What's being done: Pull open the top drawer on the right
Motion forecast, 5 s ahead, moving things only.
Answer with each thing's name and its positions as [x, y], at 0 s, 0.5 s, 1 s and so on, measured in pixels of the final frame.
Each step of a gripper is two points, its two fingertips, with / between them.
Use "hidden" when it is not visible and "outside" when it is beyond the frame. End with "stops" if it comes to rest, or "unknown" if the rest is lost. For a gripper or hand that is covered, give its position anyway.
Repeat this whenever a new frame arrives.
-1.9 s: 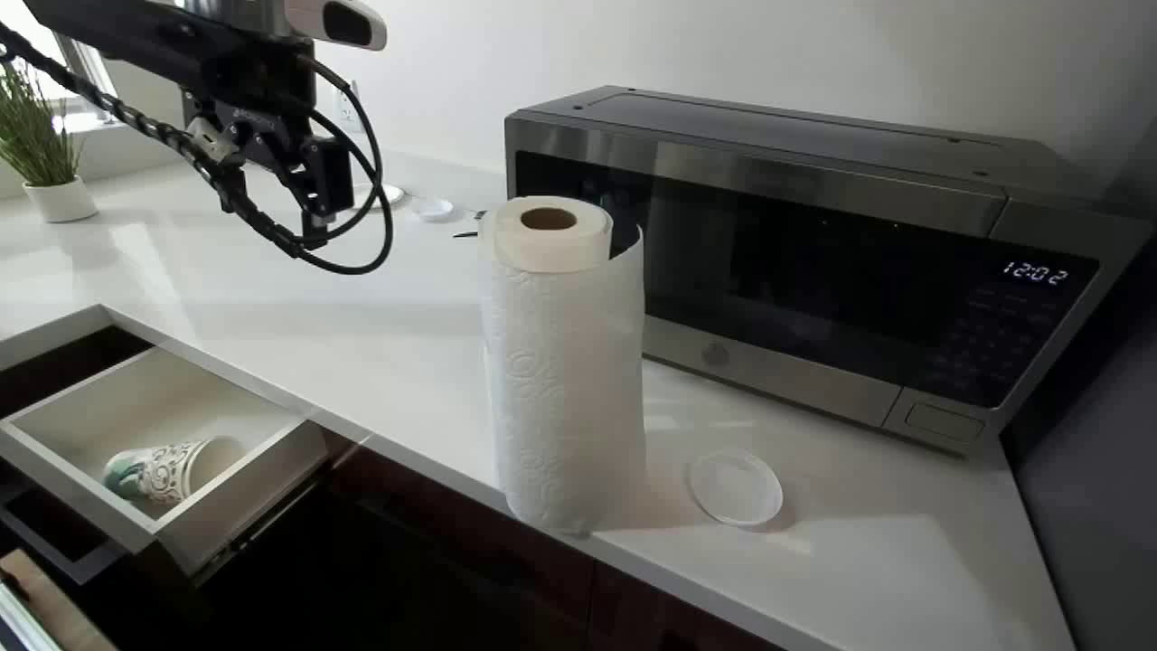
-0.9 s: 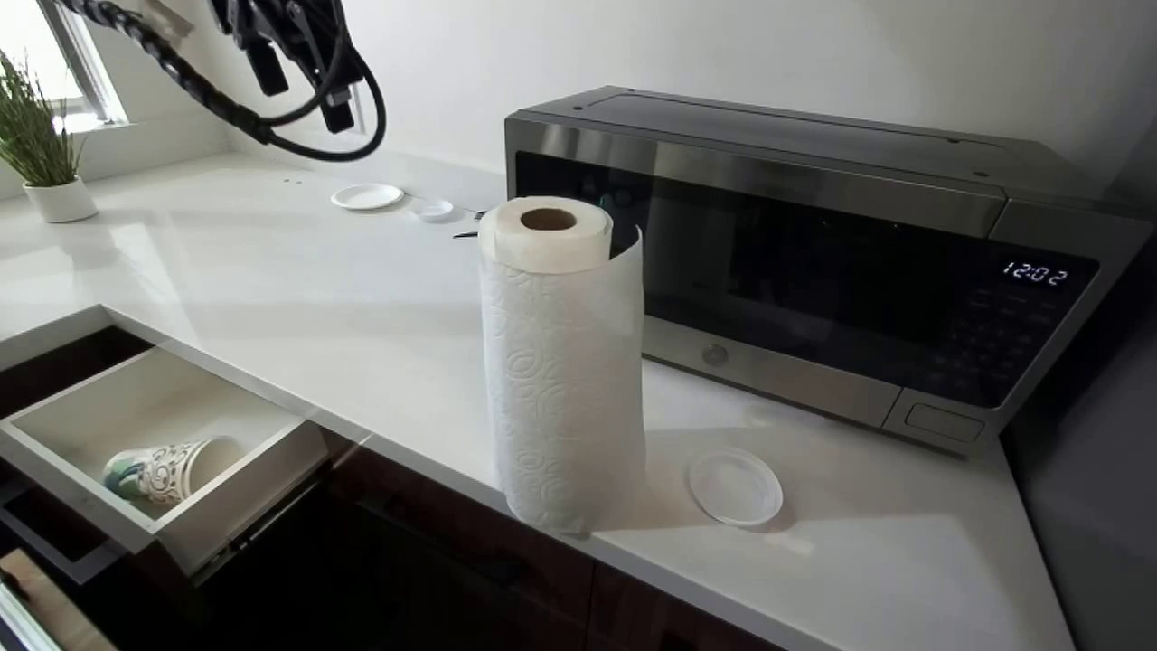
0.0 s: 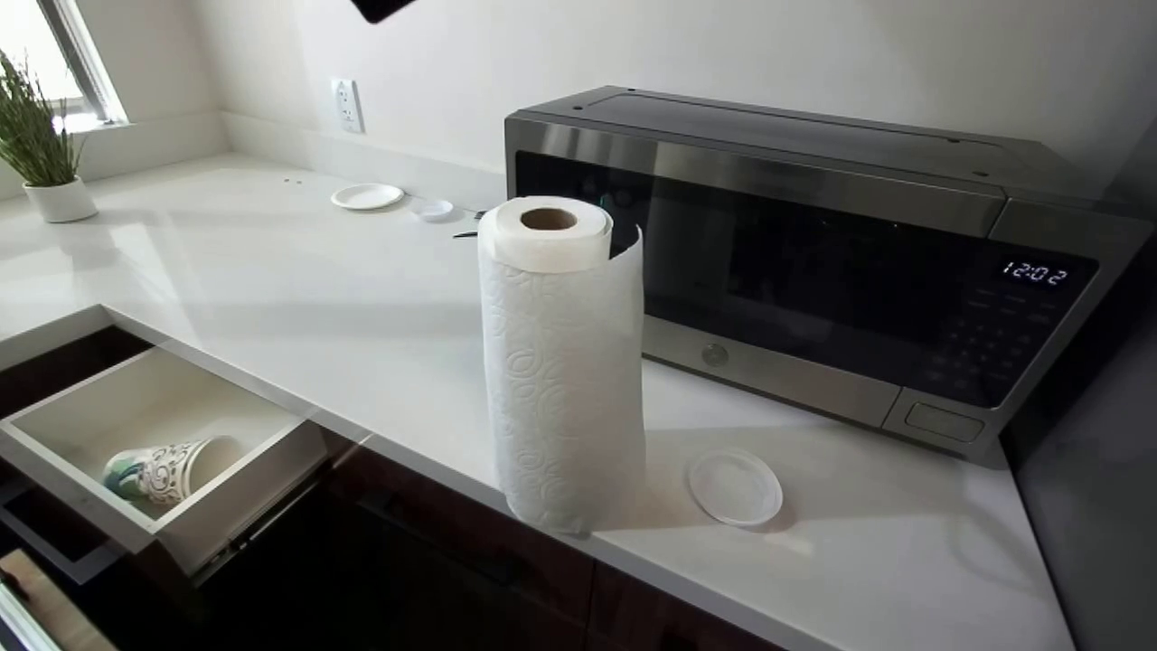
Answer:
gripper: [457, 20]/outside [487, 50]/outside [610, 98]/outside [810, 194]/[784, 81] [835, 560]/[853, 397] outside/[761, 535] outside outside outside outside outside

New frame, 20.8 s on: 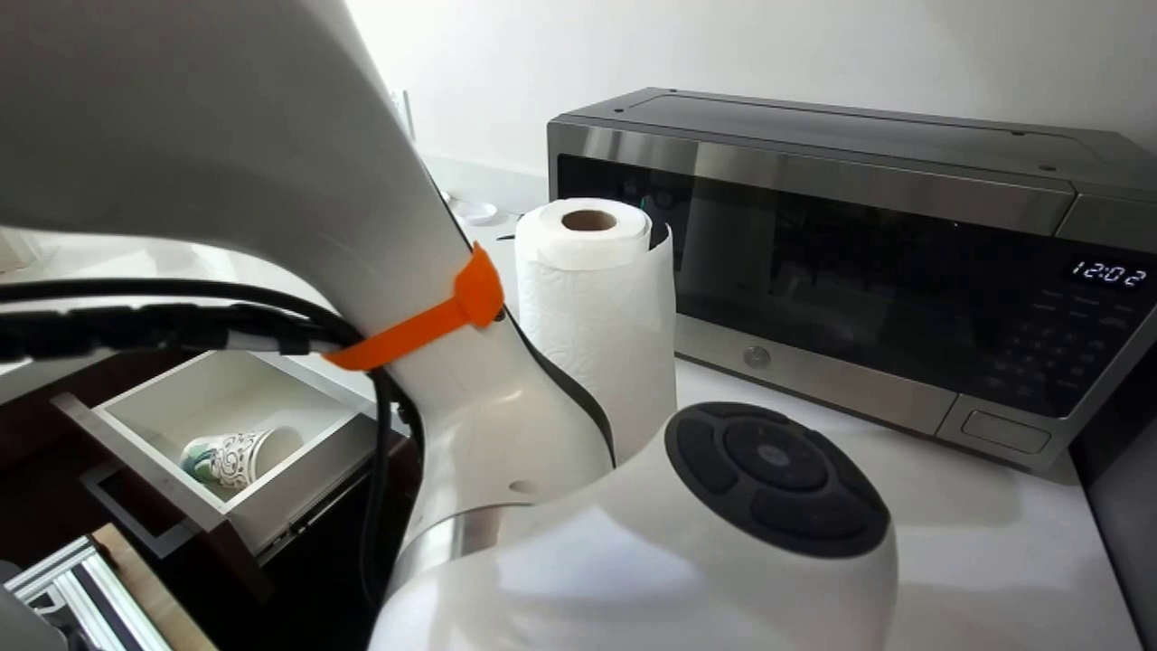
white paper towel roll: [600, 363] [600, 363] [600, 363] [600, 363] [600, 363] [600, 363] [599, 359] [595, 343] stops
gripper: outside outside outside outside outside outside outside [725, 549]/[638, 513] [718, 530]/[635, 496] [739, 521]/[653, 487] [854, 410]/[748, 392]

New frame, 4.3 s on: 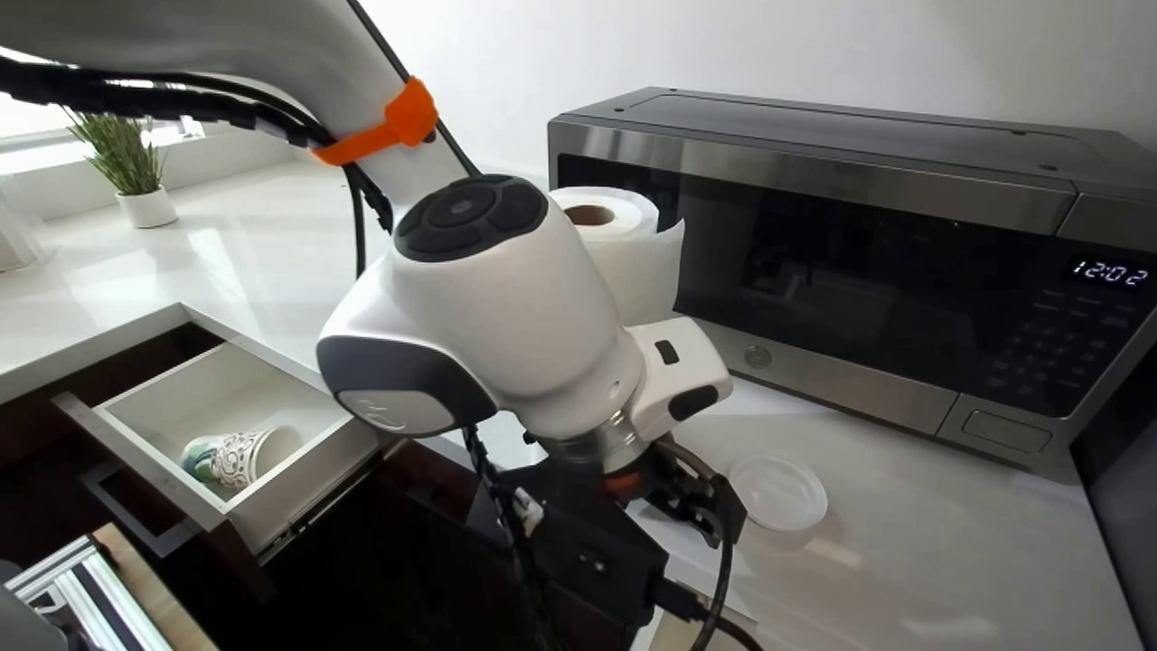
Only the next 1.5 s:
gripper: [718, 530]/[635, 496] [805, 481]/[708, 450] [873, 267]/[767, 281] outside/[691, 65]

